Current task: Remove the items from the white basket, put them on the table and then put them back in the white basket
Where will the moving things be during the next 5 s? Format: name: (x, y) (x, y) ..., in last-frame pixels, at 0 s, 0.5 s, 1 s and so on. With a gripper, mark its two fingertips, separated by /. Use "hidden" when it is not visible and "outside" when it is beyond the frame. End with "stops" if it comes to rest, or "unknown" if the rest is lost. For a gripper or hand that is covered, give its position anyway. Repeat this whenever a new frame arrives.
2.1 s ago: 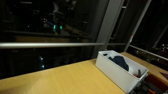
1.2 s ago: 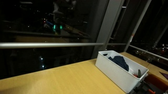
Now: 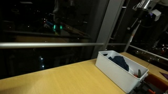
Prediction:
dark blue cloth: (119, 64) (119, 64) (119, 64) (119, 64) (119, 65) (120, 66) (121, 64) (122, 56) (125, 39) (126, 22) (119, 34)
white towel: (128, 70) (128, 70) (128, 70) (128, 70) (128, 71) (128, 71) (128, 69) (126, 64) (121, 53) (117, 43) (110, 56)
gripper: (129, 34)/(127, 33) (127, 39)/(123, 39) (124, 49)/(120, 49) (121, 60)/(116, 60) (120, 70)/(114, 71) (120, 73)/(115, 74) (120, 67)/(119, 67) (124, 50)/(124, 50) (127, 29)/(127, 29) (131, 1)/(131, 1) (120, 0)/(120, 0)

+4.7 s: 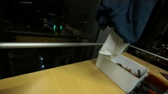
dark blue cloth: (126, 17) (116, 43) (104, 68) (88, 85) stops
white towel: (116, 40) (107, 64) (101, 86) (108, 90) stops
orange plush vegetable with green leaves: (137, 76) (137, 76) (137, 76) (137, 76) (137, 76) (137, 76) (136, 76) (136, 77) (133, 75) (128, 60) (117, 70)
gripper: outside (115, 16)/(115, 16) (111, 47)/(110, 47) (124, 40)/(121, 40) (139, 54)/(134, 55) (143, 73)/(136, 74) (141, 76)/(134, 77) (137, 78)/(133, 79) (133, 75)/(132, 75) (134, 55)/(133, 55) (131, 36)/(130, 36)

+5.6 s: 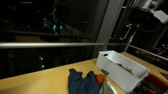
brown plush animal: (124, 70) (124, 70) (124, 70) (124, 70) (124, 70) (124, 70) (124, 70) (123, 70) (123, 69) (120, 63) (115, 51)
gripper: (123, 42)/(120, 43) (135, 52)/(129, 54) (137, 57)/(131, 60) (132, 57)/(126, 60) (128, 58)/(122, 61) (127, 66)/(121, 68) (127, 66)/(121, 67) (126, 69)/(120, 70) (124, 71)/(121, 72) (120, 63)/(119, 63) (118, 46)/(117, 46)

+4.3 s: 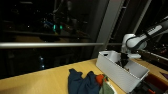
brown plush animal: (122, 69) (117, 56) (112, 44) (106, 42) (92, 67) (77, 92) (75, 93) stops
gripper: (123, 70)/(121, 70) (118, 54)/(118, 55) (116, 38)/(115, 38) (108, 41)/(107, 41) (99, 63)/(97, 63) (100, 68)/(95, 71) (104, 71)/(99, 75) (109, 71)/(104, 75) (106, 70)/(100, 75) (105, 73)/(100, 78) (104, 73)/(98, 78)

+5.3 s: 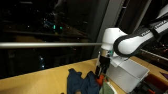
orange plush vegetable with green leaves: (104, 84) (104, 85) (104, 79) (108, 75) (115, 71) (121, 67) (121, 68) (121, 68) (121, 68) hidden hidden
gripper: (104, 73)/(98, 78) (103, 77)/(99, 81) (102, 75)/(101, 76) (111, 52)/(110, 53) (129, 36)/(127, 35) (136, 34)/(131, 33) (127, 38)/(121, 38) (115, 63)/(109, 67) (109, 78)/(102, 85) (106, 88)/outside (104, 92)/outside

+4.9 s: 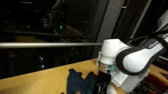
dark blue cloth: (86, 85) (87, 85) (90, 83) (98, 72) (113, 50) (129, 30) (137, 23) (128, 30) (126, 38) (129, 46) (126, 57)
white towel: (109, 91) (109, 90) (111, 89) hidden (121, 61) (132, 48) (142, 40) (132, 44) (130, 51) (133, 59) (132, 67)
brown plush animal: (75, 93) (76, 93) (80, 93) (93, 90) (101, 89) stops
gripper: (104, 91)/outside (103, 92)/outside (103, 85)/(102, 86) (111, 57)/(110, 57) (125, 27)/(125, 27) (146, 5)/(145, 5) outside (141, 9)/(140, 9) (138, 19)/(138, 18) (143, 26)/(142, 25) (142, 35)/(139, 34)

